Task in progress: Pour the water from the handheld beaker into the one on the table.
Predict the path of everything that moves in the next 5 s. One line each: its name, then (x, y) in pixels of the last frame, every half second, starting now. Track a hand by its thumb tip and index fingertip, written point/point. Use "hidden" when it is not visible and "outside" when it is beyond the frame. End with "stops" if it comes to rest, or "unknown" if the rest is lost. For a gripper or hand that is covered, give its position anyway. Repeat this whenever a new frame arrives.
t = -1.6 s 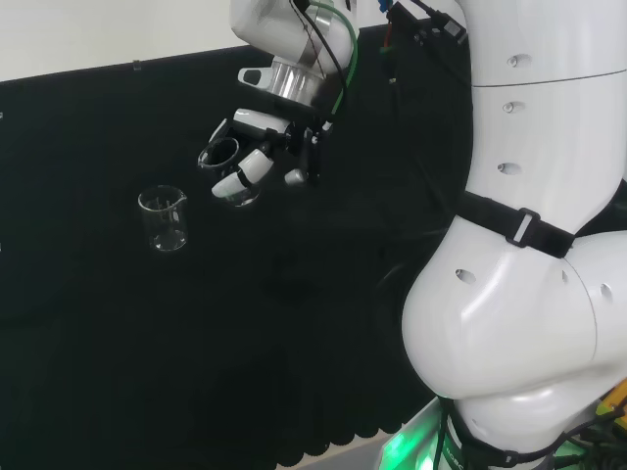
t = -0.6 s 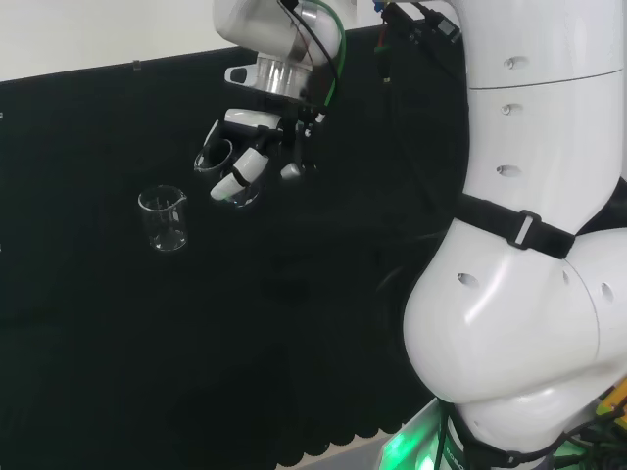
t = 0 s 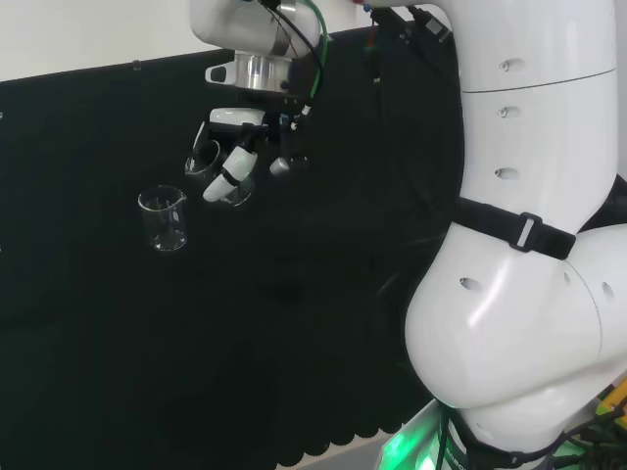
clear glass beaker: (220, 174) (217, 174) (214, 174) (211, 174) (207, 175) (205, 175) (205, 175) (203, 173) (199, 173) stops
five-fingered robot hand: (208, 197)/(192, 164) (205, 197)/(189, 165) (203, 198)/(186, 166) (201, 199)/(183, 167) (198, 201)/(179, 170) (197, 203)/(177, 173) (198, 203)/(177, 173) (196, 202)/(175, 173) stops

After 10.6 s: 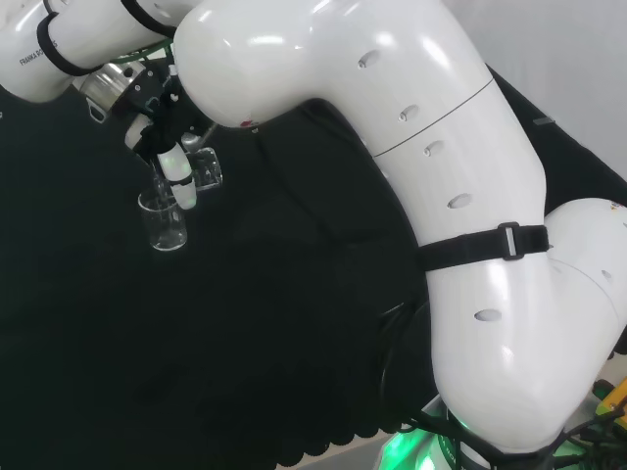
clear glass beaker: (187, 173) (186, 173) (185, 172) (184, 171) (183, 171) (184, 171) (184, 171) (184, 171) (186, 168) (192, 163) (196, 161)
five-fingered robot hand: (189, 206)/(165, 181) (188, 204)/(164, 181) (187, 203)/(163, 180) (187, 203)/(163, 180) (187, 203)/(163, 180) (188, 203)/(163, 180) (188, 202)/(164, 180) (187, 202)/(163, 180) (188, 199)/(164, 175) (190, 195)/(167, 169) (192, 193)/(169, 165)

